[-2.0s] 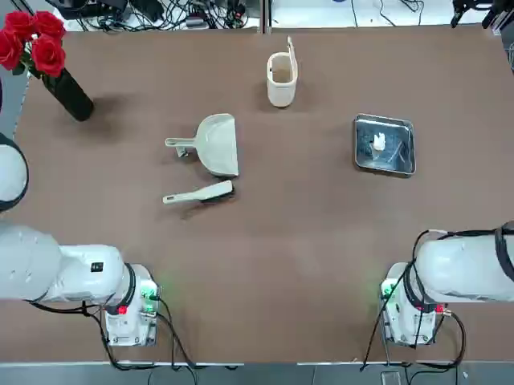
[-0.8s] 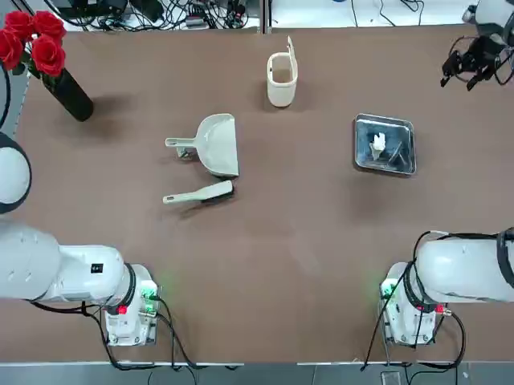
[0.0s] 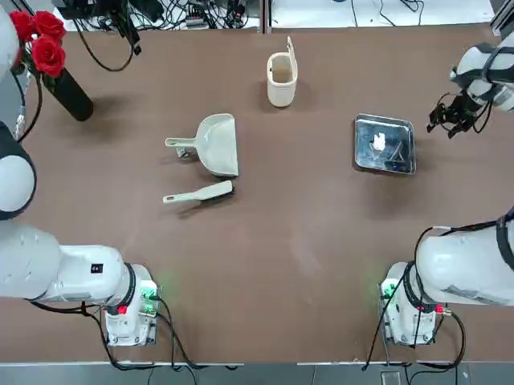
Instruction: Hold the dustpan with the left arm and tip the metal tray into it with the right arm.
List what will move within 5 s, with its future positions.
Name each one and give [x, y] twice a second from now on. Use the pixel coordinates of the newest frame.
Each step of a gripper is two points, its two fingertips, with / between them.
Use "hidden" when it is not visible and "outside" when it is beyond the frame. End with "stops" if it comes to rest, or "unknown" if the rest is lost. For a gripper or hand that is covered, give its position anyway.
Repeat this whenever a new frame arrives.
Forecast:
metal tray: [385, 144] [385, 144] [385, 144] [385, 144] [384, 143] [380, 133] [377, 121] [374, 104] [375, 98] [371, 100] [364, 101]
crumpled white paper: [378, 143] [378, 143] [378, 143] [378, 143] [377, 141] [373, 132] [369, 120] [367, 105] [366, 100] [362, 102] [354, 104]
left gripper: [138, 55]/[135, 42] [149, 87]/[147, 74] [158, 108]/[157, 95] [167, 128]/[166, 116] [174, 146]/[175, 134] [179, 152]/[179, 139] [181, 156]/[181, 143] [181, 156]/[181, 143] [181, 153]/[181, 145] [181, 151]/[181, 145] [183, 143]/[183, 138]
right gripper: [428, 132]/[450, 137] [412, 136]/[430, 146] [409, 138]/[423, 147] [407, 140]/[415, 147] [404, 140]/[408, 146] [403, 132]/[406, 136] [401, 120]/[404, 123] [399, 102]/[402, 105] [398, 93]/[401, 96] [395, 91]/[398, 94] [391, 88]/[394, 92]

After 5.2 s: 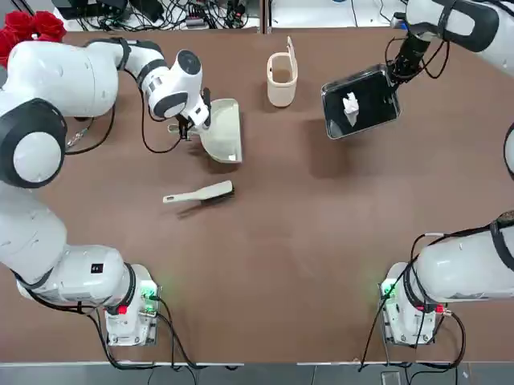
pale green dustpan: [215, 131] [232, 133] [250, 134] [258, 139] [264, 144] [266, 147] stops
metal tray: [361, 102] [350, 101] [340, 100] [329, 108] [317, 119] [309, 124] [306, 124] [308, 117] [304, 117] [306, 113] [308, 110]
crumpled white paper: [350, 104] [335, 105] [320, 105] [306, 115] [292, 127] [284, 132] [284, 132] [287, 128] [284, 137] [281, 144] [268, 151]
left gripper: [184, 139]/[184, 133] [200, 140]/[201, 134] [217, 142]/[218, 135] [225, 146]/[226, 139] [232, 150]/[233, 144] [235, 153]/[236, 147] stops
right gripper: [389, 87]/[392, 91] [378, 85]/[381, 88] [368, 83]/[371, 86] [354, 88]/[358, 91] [340, 96]/[344, 98] [327, 99]/[331, 102] [320, 100]/[324, 102] [319, 95]/[323, 97] [314, 97]/[318, 99] [313, 94]/[317, 96] [312, 91]/[316, 94]

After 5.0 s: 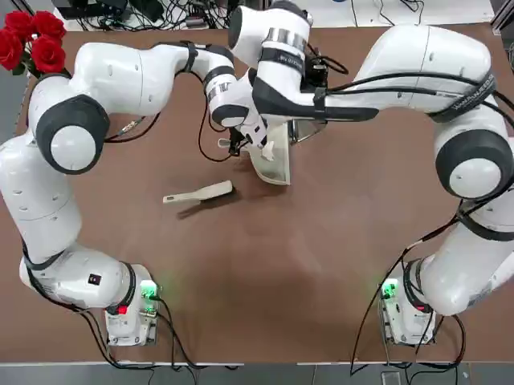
pale green dustpan: [264, 149] [257, 131] [250, 113] [239, 74] [234, 43] [238, 35] [242, 33] [248, 30] [255, 33] [258, 37] [261, 39]
metal tray: [308, 110] [320, 88] [332, 66] [353, 46] [374, 60] [387, 97] [390, 124] [389, 140] [383, 143] [380, 144] [378, 146]
crumpled white paper: [268, 151] [261, 133] [253, 115] [242, 78] [236, 49] [240, 42] [247, 40] hidden hidden hidden hidden
left gripper: [234, 156]/[235, 149] [225, 138]/[226, 131] [216, 120]/[217, 114] [203, 87]/[203, 81] [198, 59]/[198, 52] [203, 51]/[203, 45] [209, 48]/[210, 42] [214, 37]/[214, 31] [223, 33]/[223, 27] [229, 33]/[230, 27] [237, 33]/[238, 27]
right gripper: [312, 91]/[316, 94] [331, 66]/[335, 68] [351, 41]/[355, 43] [382, 24]/[386, 26] [407, 44]/[410, 46] [417, 85]/[420, 88] [415, 120]/[418, 123] [412, 139]/[415, 142] [406, 143]/[409, 146] [405, 140]/[409, 144] [407, 141]/[413, 146]

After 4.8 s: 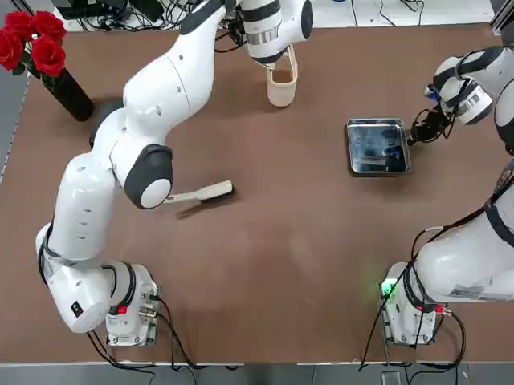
pale green dustpan: [260, 38] [263, 41] [267, 43] [267, 42] [267, 41] [261, 40] [245, 39] [227, 60] [211, 102] [208, 125] [210, 132]
left gripper: [234, 33]/[235, 27] [240, 32]/[241, 26] [249, 30]/[250, 25] [250, 28]/[251, 23] [251, 27]/[251, 21] [234, 34]/[235, 29] [208, 40]/[209, 34] [189, 66]/[190, 59] [173, 104]/[174, 98] [171, 126]/[172, 120] [175, 137]/[175, 130]
right gripper: [405, 140]/[410, 145] [411, 142]/[417, 147] [414, 111]/[430, 118] [432, 61]/[458, 66] [440, 38]/[469, 40] [441, 28]/[473, 28] [435, 24]/[467, 23] [432, 25]/[463, 23] [431, 36]/[463, 34] [440, 34]/[472, 33] [435, 33]/[466, 30]

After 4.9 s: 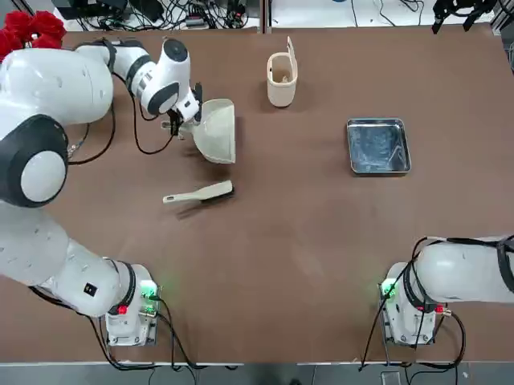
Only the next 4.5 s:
pale green dustpan: [210, 131] [210, 139] [210, 144] stops
left gripper: [174, 135]/[174, 128] [177, 145]/[177, 139] [178, 151]/[178, 143] [178, 148]/[178, 137] [164, 120]/[162, 107] [139, 82]/[136, 70] [115, 58]/[112, 43] outside outside outside

